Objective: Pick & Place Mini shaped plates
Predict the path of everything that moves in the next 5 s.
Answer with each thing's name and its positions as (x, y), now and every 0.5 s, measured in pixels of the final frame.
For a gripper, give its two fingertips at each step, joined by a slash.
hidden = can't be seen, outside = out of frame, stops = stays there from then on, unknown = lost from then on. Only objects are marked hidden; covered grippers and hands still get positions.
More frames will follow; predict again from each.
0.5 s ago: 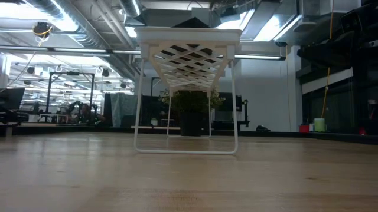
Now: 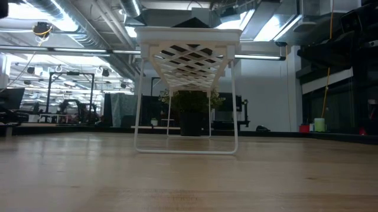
black mini plate: hidden hidden hidden hidden hidden (94, 1) hidden hidden (183, 0) (188, 4) (189, 10)
robot's left gripper: outside outside outside outside outside outside outside outside outside (183, 1)/(183, 1) (180, 3)/(180, 3)

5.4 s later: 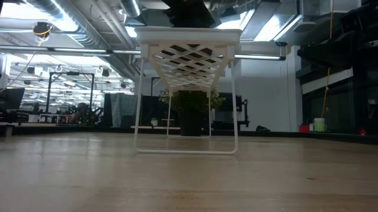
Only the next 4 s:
black mini plate: (191, 19) (191, 28) (192, 33) stops
robot's left gripper: (179, 12)/(179, 12) (174, 20)/(172, 21) (175, 18)/(173, 17) outside outside (110, 29)/(108, 26) (108, 44)/(107, 43) (101, 51)/(100, 50) (103, 54)/(102, 53)

